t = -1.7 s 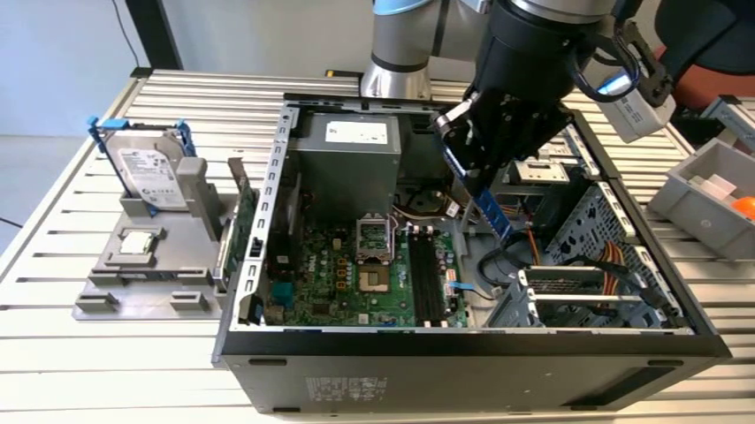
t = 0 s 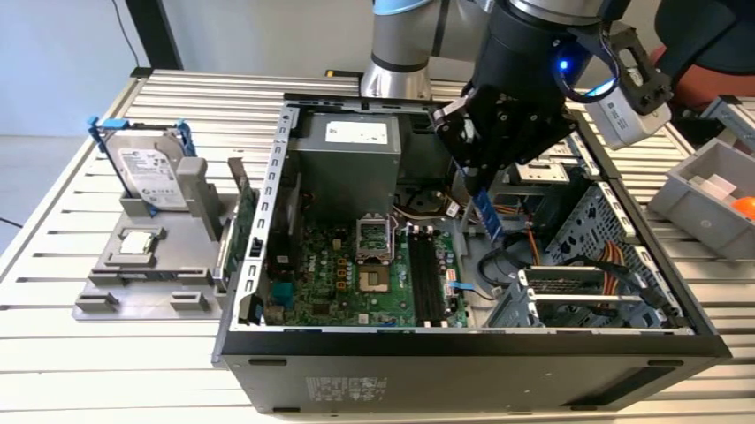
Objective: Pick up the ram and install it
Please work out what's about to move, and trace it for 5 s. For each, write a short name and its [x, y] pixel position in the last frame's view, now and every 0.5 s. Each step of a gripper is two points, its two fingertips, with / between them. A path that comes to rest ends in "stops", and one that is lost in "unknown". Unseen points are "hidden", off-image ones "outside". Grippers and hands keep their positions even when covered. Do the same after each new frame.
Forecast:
blue RAM module: [475, 190] [475, 190] [475, 191] [474, 192] [473, 194] [472, 197] [471, 201] [470, 205] [468, 210] [467, 214] [466, 217]
gripper: [475, 189]/[475, 189] [475, 189]/[475, 189] [475, 189]/[475, 189] [475, 189]/[475, 189] [474, 192]/[474, 192] [472, 194]/[472, 194] [471, 198]/[471, 198] [470, 202]/[470, 202] [469, 206]/[469, 206] [467, 209]/[467, 209] [466, 213]/[466, 213]

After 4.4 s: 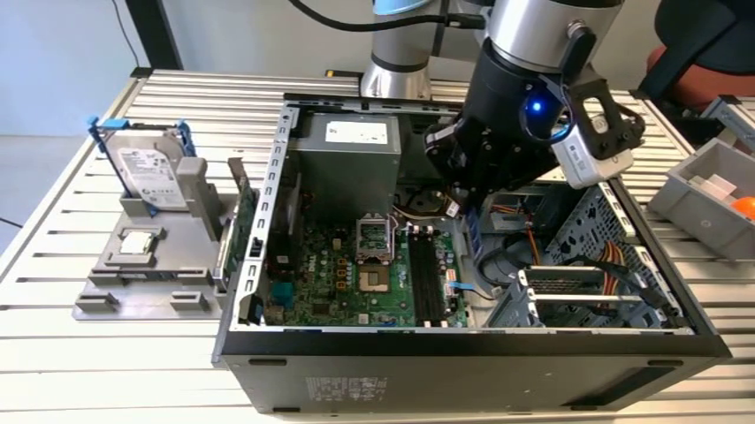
blue RAM module: [467, 213] [466, 217] [464, 220] [463, 223] [462, 227] [460, 231] [459, 234] [459, 236] [459, 239] [458, 243] [456, 245]
gripper: [468, 209]/[468, 209] [466, 212]/[466, 212] [465, 216]/[465, 216] [464, 219]/[464, 219] [463, 223]/[463, 223] [462, 226]/[462, 226] [461, 229]/[461, 229] [459, 233]/[459, 233] [460, 235]/[460, 235] [460, 239]/[460, 239] [459, 242]/[459, 242]

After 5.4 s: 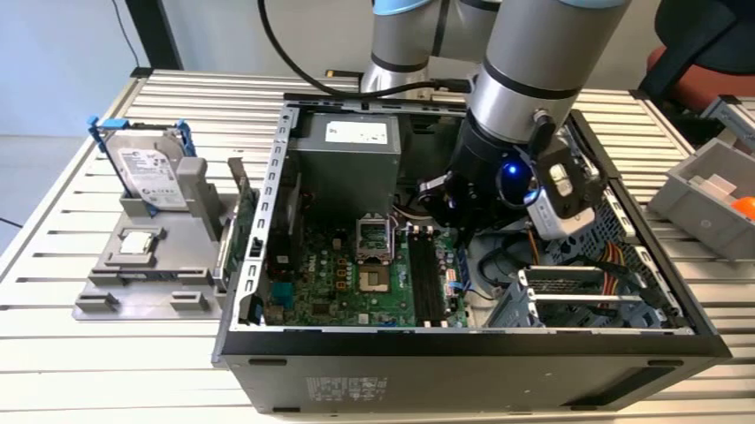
blue RAM module: [455, 246] [455, 248] [454, 251] [453, 253] [452, 256] [450, 259] [448, 262] [446, 265] [445, 267] stops
gripper: [458, 243]/[458, 243] [458, 246]/[458, 246] [457, 247]/[457, 247] [456, 249]/[456, 249] [454, 253]/[454, 253] [452, 256]/[452, 256] [451, 260]/[451, 260] [449, 263]/[449, 263] [448, 264]/[448, 264] stops

